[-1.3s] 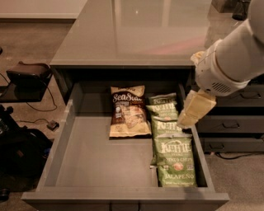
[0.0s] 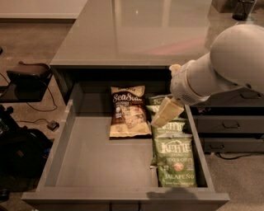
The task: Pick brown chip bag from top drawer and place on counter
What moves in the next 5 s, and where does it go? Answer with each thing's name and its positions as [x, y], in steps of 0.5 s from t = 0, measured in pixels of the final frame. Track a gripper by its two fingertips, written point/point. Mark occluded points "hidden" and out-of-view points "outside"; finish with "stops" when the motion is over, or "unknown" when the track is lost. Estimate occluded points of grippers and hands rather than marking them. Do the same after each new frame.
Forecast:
robot gripper: [154, 124]/[171, 68] [138, 128]/[154, 77] [127, 129]/[145, 84] [122, 130]/[140, 89] [120, 134]/[137, 94] [119, 136]/[136, 97] [120, 136]/[136, 98] [120, 135]/[136, 99] [120, 135]/[137, 99] [120, 134]/[136, 101] [121, 132]/[134, 106]

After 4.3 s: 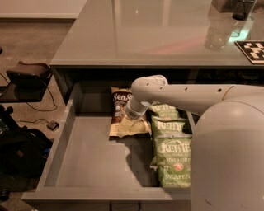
brown chip bag: [129, 112] [130, 111] [130, 110] [131, 107] [126, 110] [120, 114] [120, 117] [134, 103] [145, 93] [153, 86] [161, 79]
robot gripper: [120, 135]/[137, 99] [121, 132]/[134, 104] [122, 130]/[132, 109] [125, 122]/[129, 114] [122, 123]/[125, 116] [118, 125]/[121, 118] [118, 129]/[122, 120] [131, 117]/[134, 109] [140, 107]/[143, 99] [148, 98]/[151, 90] [156, 89]/[159, 82]

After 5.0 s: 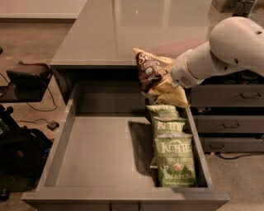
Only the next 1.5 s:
brown chip bag: [161, 79] [154, 79] [143, 78] [134, 77]
robot gripper: [156, 89]/[159, 82] [150, 91]/[153, 83] [141, 91]/[144, 83] [134, 91]/[137, 82]

